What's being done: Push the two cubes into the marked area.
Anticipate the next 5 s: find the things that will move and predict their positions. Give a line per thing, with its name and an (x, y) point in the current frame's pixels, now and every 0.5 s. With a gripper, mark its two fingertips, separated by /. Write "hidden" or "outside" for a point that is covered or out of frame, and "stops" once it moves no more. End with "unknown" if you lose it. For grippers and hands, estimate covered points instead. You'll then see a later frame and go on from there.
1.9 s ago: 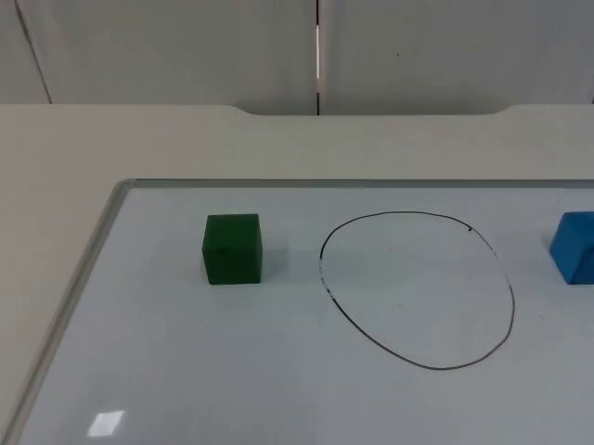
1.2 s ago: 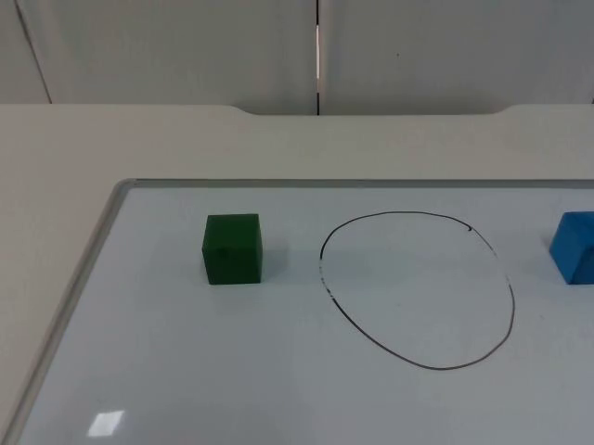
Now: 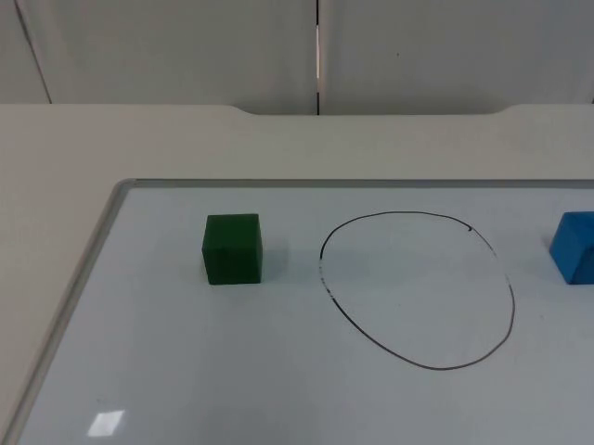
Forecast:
robot's left gripper: outside outside (45, 175)/(59, 171) (63, 164)/(63, 164) (73, 179)/(73, 179) (129, 212)/(129, 212) (153, 234)/(153, 234) (170, 243)/(170, 243) (176, 254)/(176, 254) (181, 255)/(181, 255) (204, 256)/(204, 256)

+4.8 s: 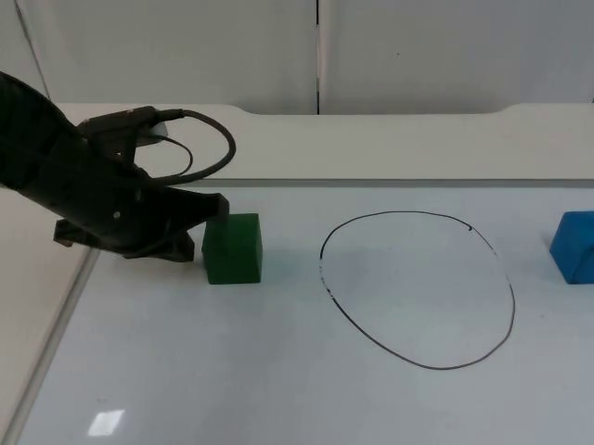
green cube: (233, 248) (239, 249) (244, 250) (262, 251) (280, 253) (296, 254) (314, 256) (323, 258) (345, 263) (369, 268) (376, 269)
robot's left gripper: (187, 253)/(187, 253) (216, 259)/(216, 259) (217, 259)/(217, 259) (238, 254)/(238, 254) (253, 259)/(253, 259) (278, 269)/(278, 269) (265, 261)/(266, 261) (292, 252)/(292, 252) (309, 244)/(309, 244) (336, 253)/(336, 253) (349, 265)/(349, 265)

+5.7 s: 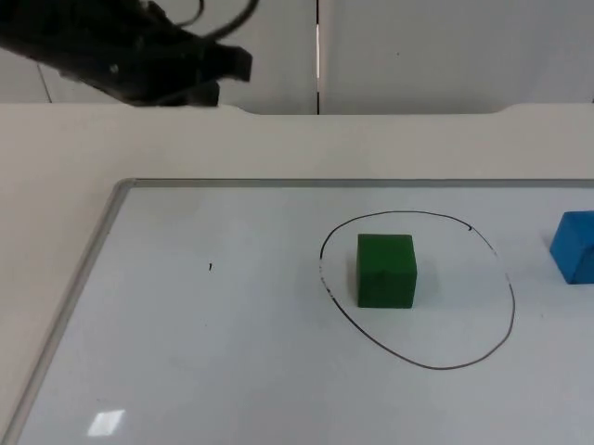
robot's left gripper: (217, 96)/(217, 96) outside outside outside outside outside outside outside outside outside outside

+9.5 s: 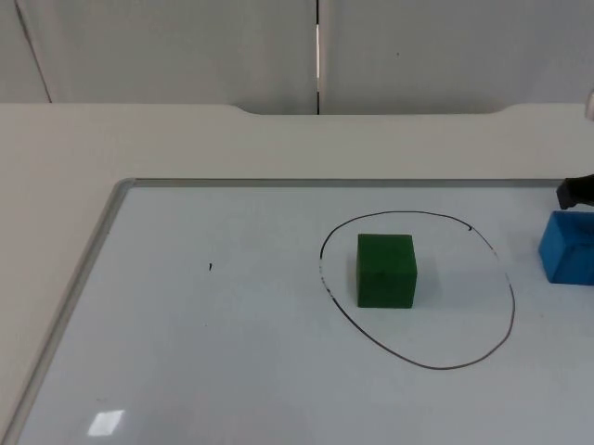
blue cube: (575, 248) (575, 248) (555, 248) (535, 248) (515, 250) (485, 256) (463, 260) (458, 261) stops
robot's right gripper: outside outside outside outside (579, 254)/(579, 254) (556, 257)/(556, 257) (528, 261)/(528, 261) (545, 245)/(545, 245) outside outside outside

